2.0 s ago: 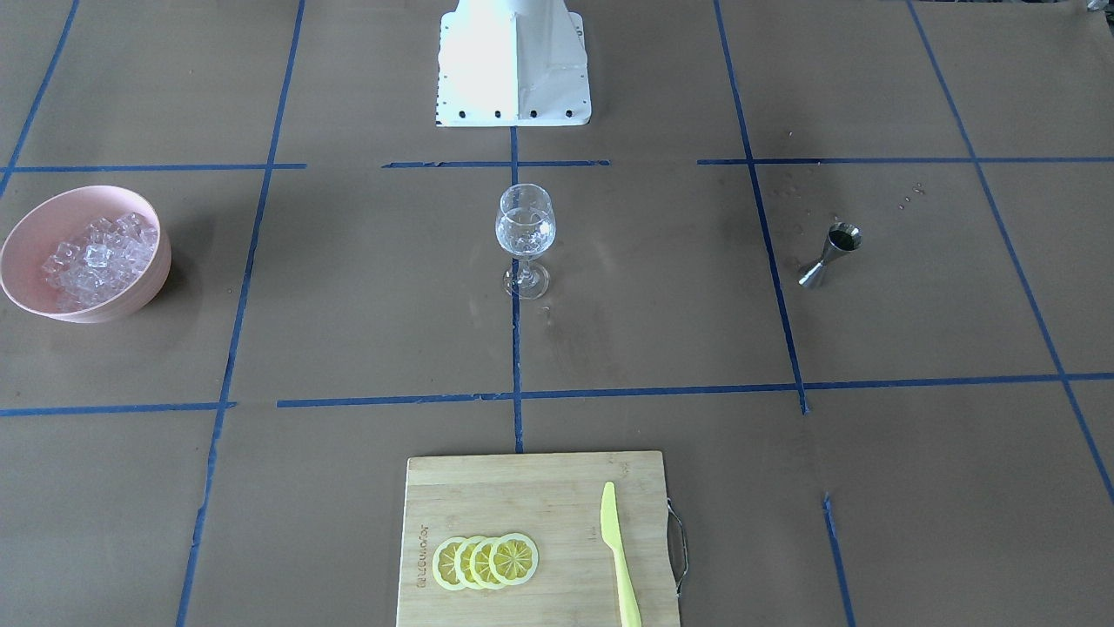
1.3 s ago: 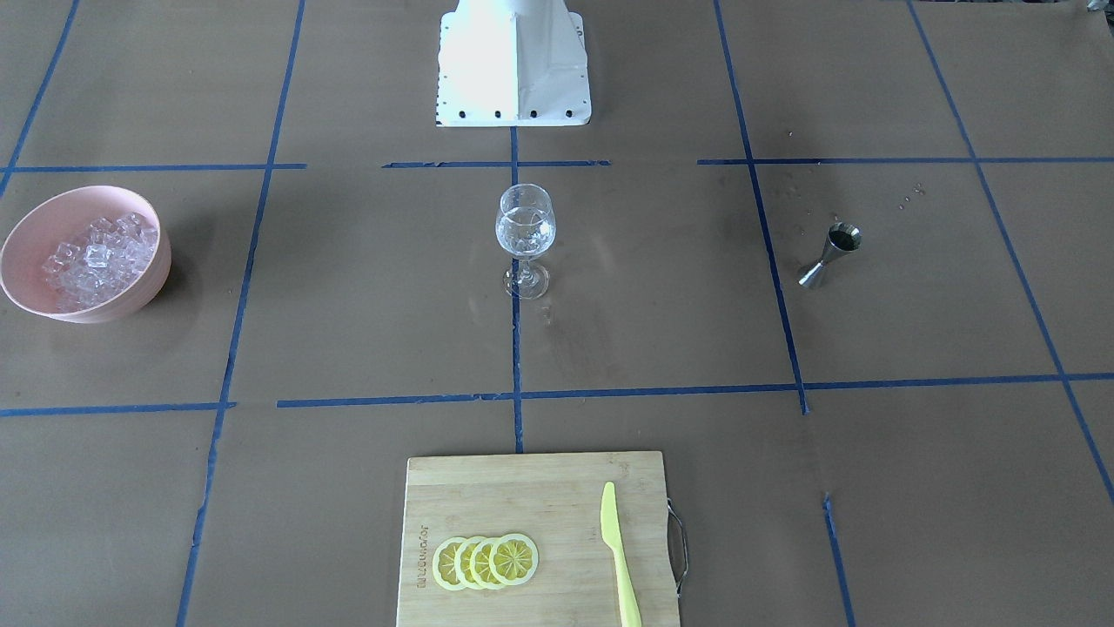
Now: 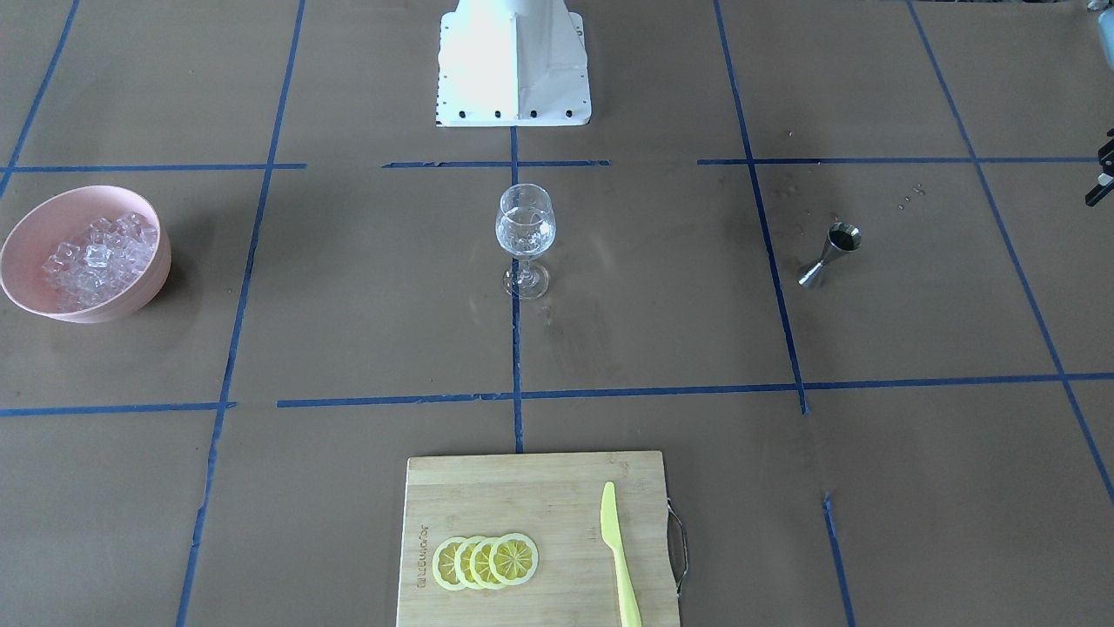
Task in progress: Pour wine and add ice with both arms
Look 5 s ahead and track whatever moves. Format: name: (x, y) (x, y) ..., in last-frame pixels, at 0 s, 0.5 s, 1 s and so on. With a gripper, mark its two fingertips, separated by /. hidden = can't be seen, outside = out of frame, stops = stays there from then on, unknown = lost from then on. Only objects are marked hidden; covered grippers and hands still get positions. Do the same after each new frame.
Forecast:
robot's left gripper: outside/(1094, 200) (1068, 238)/(1005, 203) (983, 226)/(927, 191) (921, 226)/(869, 193) (869, 224)/(818, 200) (852, 230)/(797, 215) (853, 245)/(796, 237) (839, 254)/(783, 247) (851, 261)/(795, 256) (858, 267)/(804, 263) (850, 271)/(808, 268)

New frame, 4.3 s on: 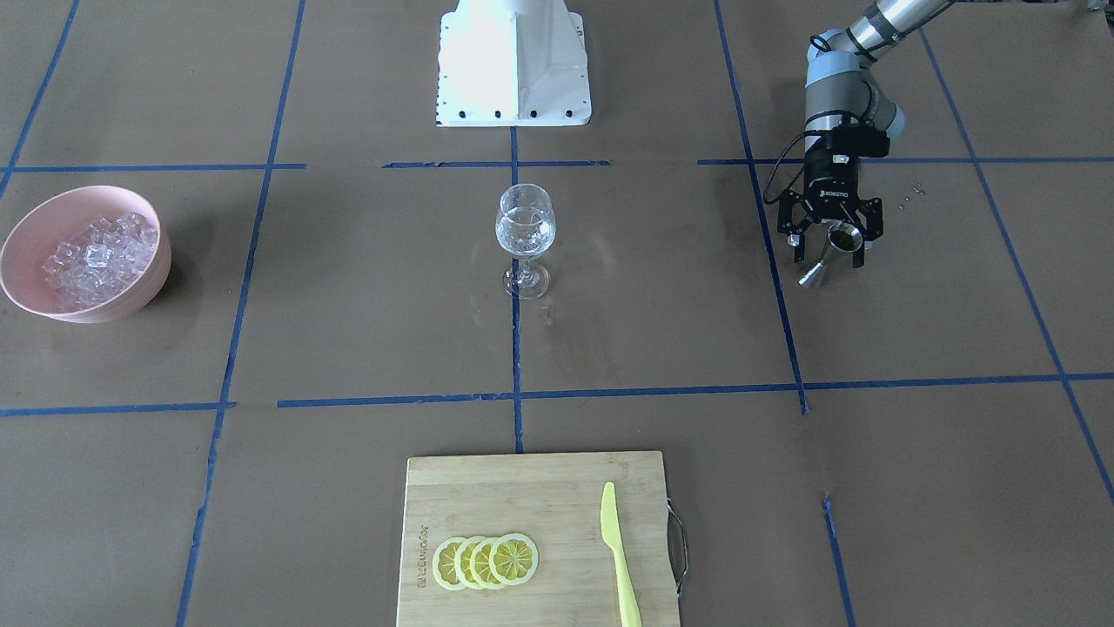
steel jigger: (829, 254) (829, 254) (830, 254) (830, 254) (807, 238) (781, 221) (750, 204) (708, 193) (666, 191) (623, 189) (600, 186)
robot's left gripper: (858, 266)/(802, 262) (853, 270)/(806, 266) (842, 274)/(817, 272) (836, 274)/(821, 272) (830, 269)/(816, 268) (795, 247)/(780, 245) (759, 224)/(743, 221) (710, 218)/(693, 216) (656, 221)/(640, 220) (628, 216)/(613, 217) (609, 207)/(596, 209)

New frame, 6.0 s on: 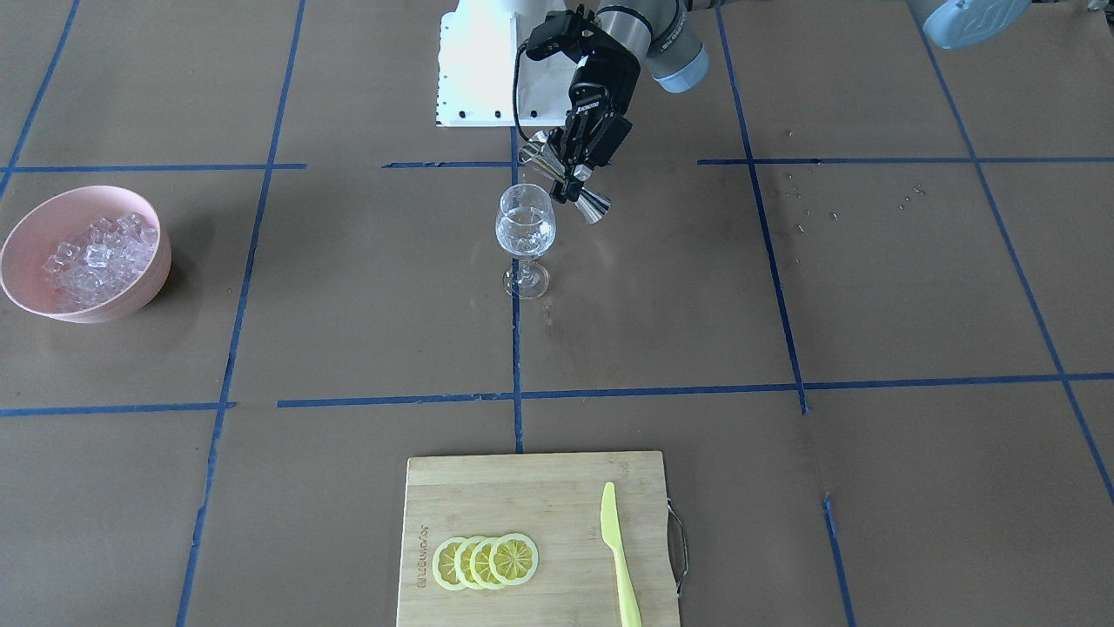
steel jigger: (566, 179) (572, 191) (578, 203) (577, 203) (579, 202) (584, 201) (600, 199) (633, 196) (665, 194) (708, 191) (771, 189)
robot's left gripper: (570, 200)/(560, 202) (576, 214)/(566, 216) (585, 227)/(577, 229) (582, 223)/(575, 228) (589, 221)/(585, 227) (593, 220)/(592, 227) (592, 211)/(591, 219) (609, 204)/(604, 212) (658, 210)/(653, 218) (711, 209)/(706, 216) (776, 207)/(768, 213)

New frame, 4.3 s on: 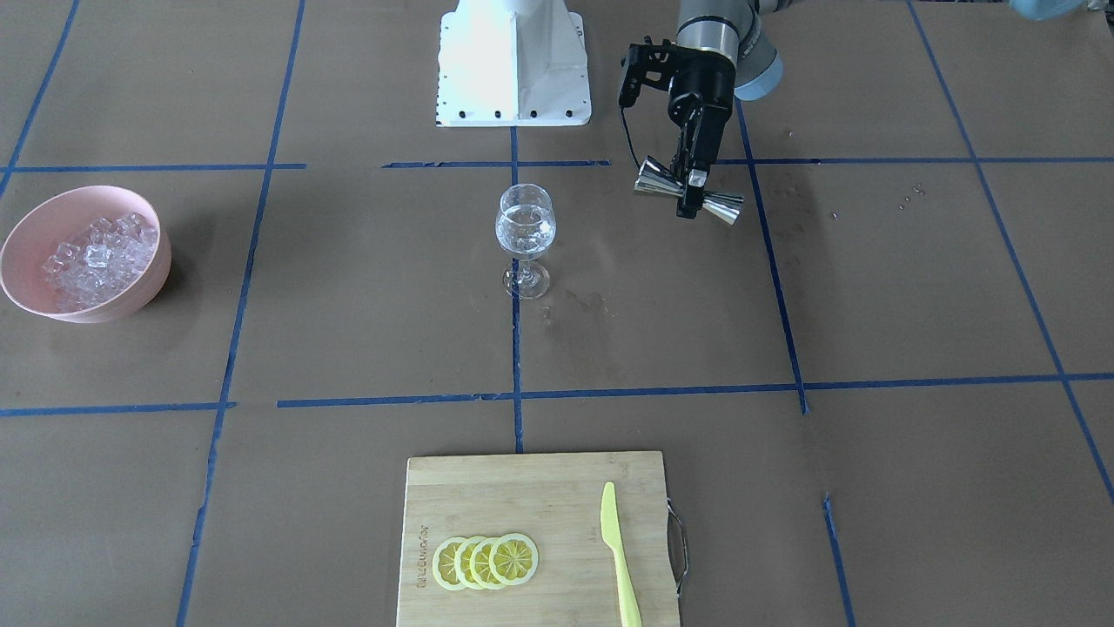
steel jigger: (688, 192) (751, 190) (807, 190) (847, 195) (888, 201) (904, 209) (899, 220) (891, 227) (881, 232) (872, 236) (864, 238)
robot's left gripper: (693, 209)/(688, 217) (755, 207)/(748, 214) (823, 206)/(812, 210) (879, 202)/(865, 205) (907, 219)/(891, 218) (918, 230)/(903, 227) (898, 244)/(884, 240) (886, 258)/(872, 255) (877, 260)/(864, 257) (869, 259)/(855, 256) (859, 258)/(846, 255)

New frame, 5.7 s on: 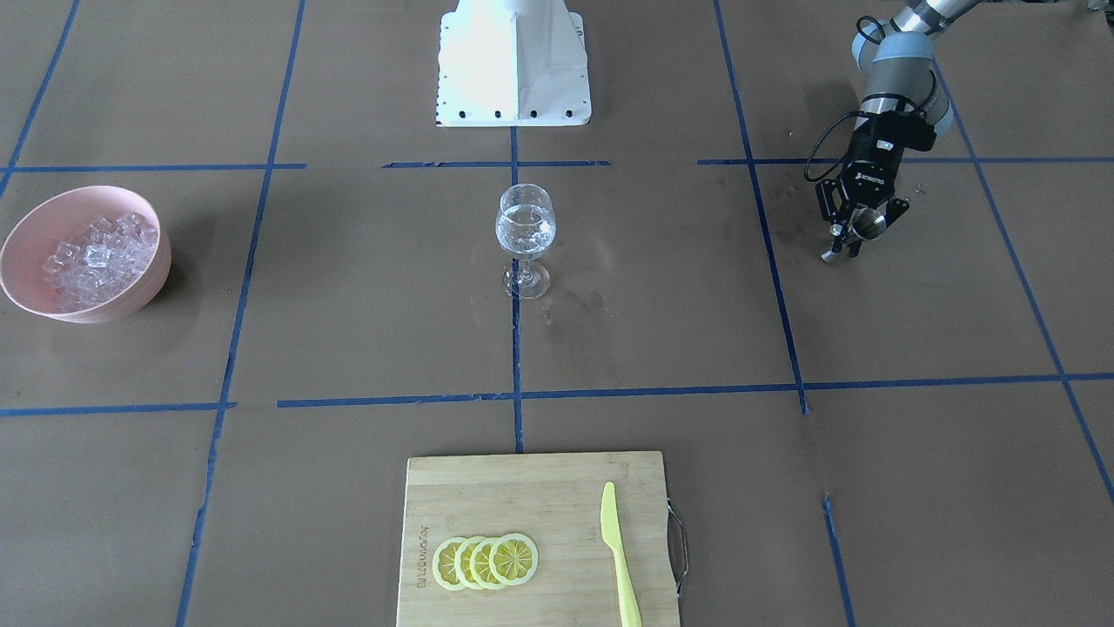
robot's left gripper: (852, 256)/(839, 252) (851, 255)/(837, 251) (855, 255)/(831, 249) (849, 252)/(814, 240) (864, 242)/(826, 228) (882, 229)/(842, 216) (950, 227)/(906, 214) (1033, 229)/(976, 211) (1077, 217)/(1013, 194) (1094, 220)/(1027, 197) (1098, 224)/(1029, 202)
robot's right gripper: outside outside outside outside outside outside outside (36, 237)/outside (107, 260)/(42, 262) (131, 261)/(70, 263) (130, 262)/(77, 263)

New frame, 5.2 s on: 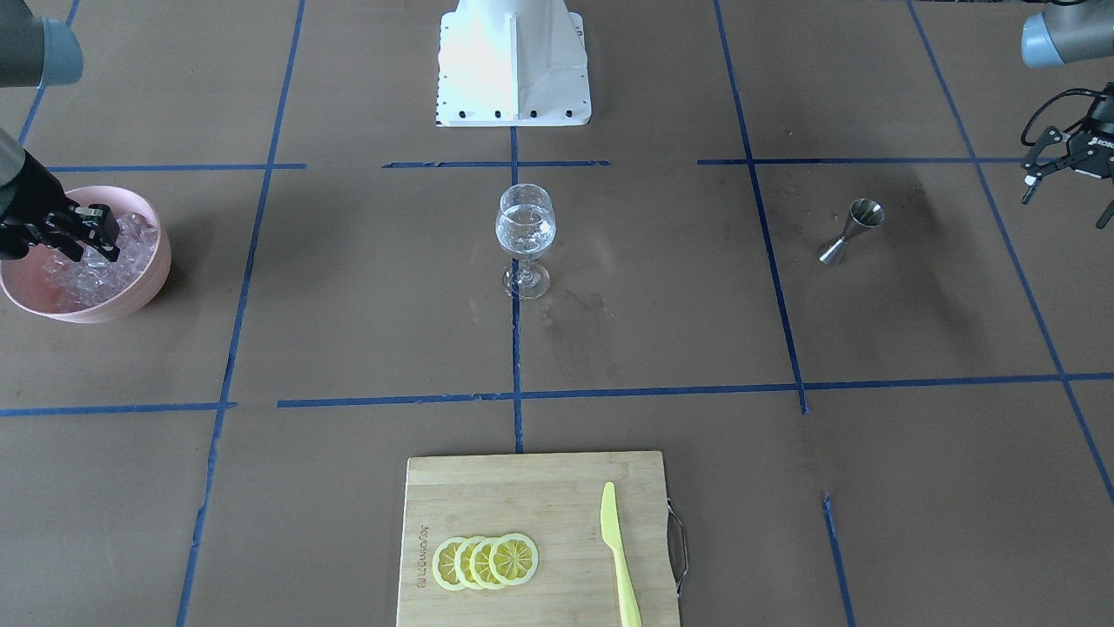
clear ice cube: (99, 254) (124, 245) (149, 236) (246, 216) (420, 184) (508, 182) (518, 207) (526, 225) stops
robot's left gripper: (1098, 224)/(1029, 202) (1098, 224)/(1029, 202) (1098, 223)/(1030, 201) (1098, 224)/(1030, 202) (1099, 224)/(1030, 202) (1099, 224)/(1030, 202) (1099, 224)/(1031, 202) (1102, 224)/(1033, 203) outside/(1058, 220) outside/(1066, 224) (1103, 224)/(1044, 198)
robot's right gripper: (123, 264)/(88, 265) (121, 259)/(104, 259) (201, 235)/(182, 236) (414, 196)/(396, 194) (506, 171)/(489, 170) (537, 190)/(520, 189) (554, 197)/(514, 196) (472, 195)/(411, 191) (231, 240)/(164, 241) outside outside

